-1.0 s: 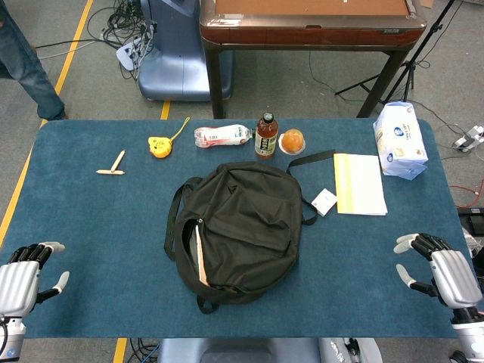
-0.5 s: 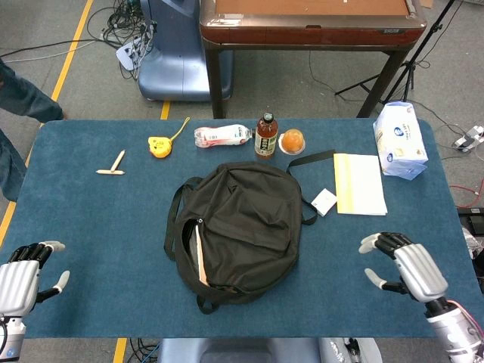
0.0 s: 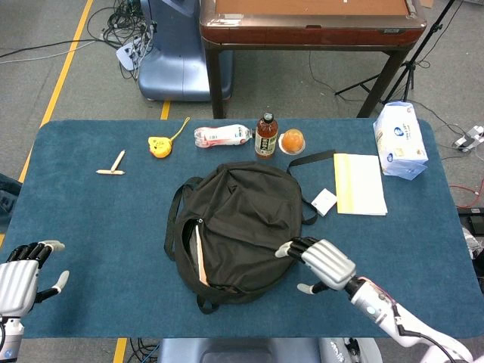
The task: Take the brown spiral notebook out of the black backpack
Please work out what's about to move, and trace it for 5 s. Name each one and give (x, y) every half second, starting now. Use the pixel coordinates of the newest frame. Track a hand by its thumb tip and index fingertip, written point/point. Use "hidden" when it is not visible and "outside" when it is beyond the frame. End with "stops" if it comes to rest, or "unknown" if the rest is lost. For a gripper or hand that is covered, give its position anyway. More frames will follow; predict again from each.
left robot hand: (67, 271)/(64, 247) (65, 271)/(62, 246) (67, 269)/(64, 244) (99, 259)/(100, 240) (157, 277)/(161, 265) (190, 287)/(203, 270) (198, 276)/(210, 260) (196, 263)/(206, 247) (205, 256)/(214, 244) (194, 255)/(212, 237) (191, 260)/(221, 235)
right robot hand: (298, 287)/(276, 255) (257, 283)/(233, 259) (247, 263)/(237, 252) (252, 225)/(250, 211) (257, 211)/(258, 196) (255, 209)/(255, 194) (253, 212)/(253, 198) (253, 215)/(253, 202) (253, 216)/(253, 203) (253, 219)/(253, 206) (254, 219)/(253, 208)

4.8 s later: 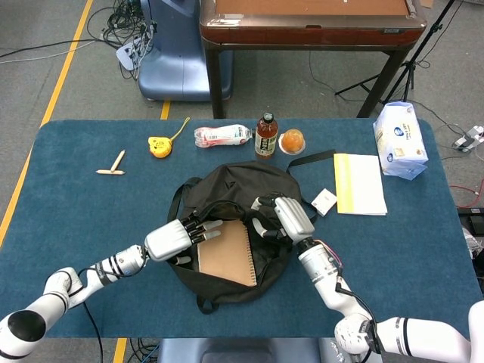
brown spiral notebook: (225, 255) (225, 255) (225, 254) (231, 255) (236, 254) (230, 253) (209, 245) (180, 221) (152, 192) (152, 184) (164, 215)
left robot hand: (191, 259)/(220, 233) (193, 262)/(223, 237) (197, 263)/(228, 235) (205, 265)/(227, 246) (212, 266)/(226, 254) (213, 257)/(223, 248) (197, 239)/(202, 230) (167, 216)/(171, 204) (141, 188)/(143, 175) (148, 181)/(149, 167) (173, 218)/(179, 188)
right robot hand: (253, 219)/(253, 207) (255, 219)/(254, 208) (256, 219)/(256, 206) (258, 216)/(258, 204) (261, 213)/(261, 200) (264, 209)/(265, 196) (265, 209)/(266, 196) (261, 223)/(259, 211) (257, 258)/(241, 232) (282, 258)/(265, 217) (322, 234)/(314, 190)

